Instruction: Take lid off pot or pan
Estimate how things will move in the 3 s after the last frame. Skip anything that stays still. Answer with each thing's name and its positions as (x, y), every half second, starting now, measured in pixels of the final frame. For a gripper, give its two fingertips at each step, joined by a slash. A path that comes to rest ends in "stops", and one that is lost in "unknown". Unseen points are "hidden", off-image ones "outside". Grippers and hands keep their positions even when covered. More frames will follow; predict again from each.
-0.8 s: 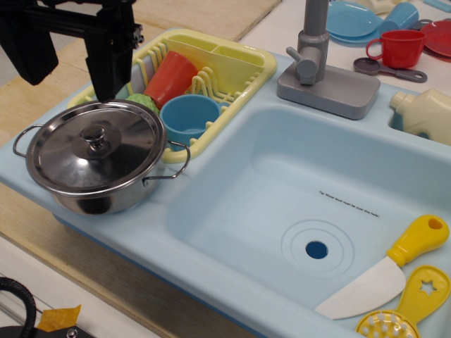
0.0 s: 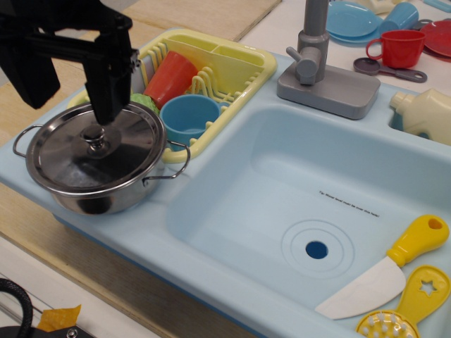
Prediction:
steel pot lid: (96, 146) (92, 147) (89, 147) (85, 147) (132, 123) (205, 138) (263, 173)
steel pot with two handles: (98, 158) (95, 159) (93, 160) (90, 161) (87, 164) stops
black robot gripper: (37, 108)/(104, 124) (48, 122)/(97, 135) (58, 137)/(91, 146) (69, 152)/(84, 156) (120, 133)/(131, 136) (192, 147)/(204, 150) (247, 180)/(259, 182)

